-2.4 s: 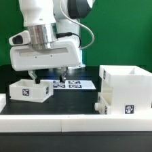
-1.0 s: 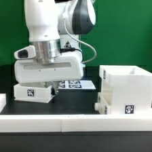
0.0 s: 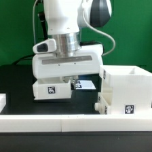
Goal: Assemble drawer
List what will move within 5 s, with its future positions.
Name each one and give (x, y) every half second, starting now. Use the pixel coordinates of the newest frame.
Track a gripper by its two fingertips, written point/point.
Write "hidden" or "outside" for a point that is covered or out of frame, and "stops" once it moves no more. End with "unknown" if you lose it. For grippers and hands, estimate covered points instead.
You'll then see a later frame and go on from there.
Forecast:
small white drawer with knob: (52, 88) (55, 89) (58, 89) (61, 91) (68, 90) (74, 90) (80, 90) (84, 91) (85, 91) (85, 91) (87, 91)
gripper: (71, 89)/(72, 89) (73, 87)/(74, 87) (72, 88)/(73, 88) (71, 88)/(71, 88) (70, 88)/(70, 88) (73, 87)/(72, 87) (74, 89)/(74, 88) (78, 90)/(78, 89) (79, 91)/(79, 90) (79, 90)/(79, 89) (82, 89)/(81, 88)

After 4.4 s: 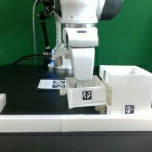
small white drawer with knob: (85, 91) (86, 91) (89, 92) (89, 93) (91, 93) (93, 92) (96, 92) stops
gripper: (80, 89)/(79, 89) (80, 89)/(80, 89) (83, 90)/(83, 89) (83, 91)/(82, 90) (85, 90)/(85, 90) (88, 90)/(87, 90) (89, 90)/(89, 90) (88, 90)/(88, 89) (91, 87)/(87, 81) (78, 80)/(74, 72) (78, 85)/(72, 76)

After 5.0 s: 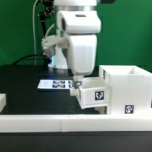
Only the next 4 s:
small white drawer with knob: (96, 92) (96, 92) (100, 91) (107, 90) (111, 90) (112, 90) (114, 90) (121, 90) (120, 91)
gripper: (78, 85)/(72, 76) (71, 96)/(69, 85) (80, 99)/(78, 87) (84, 99)/(82, 87) (92, 98)/(89, 86) (92, 98)/(89, 87) (92, 99)/(89, 87) (103, 98)/(98, 86) (76, 97)/(75, 85)

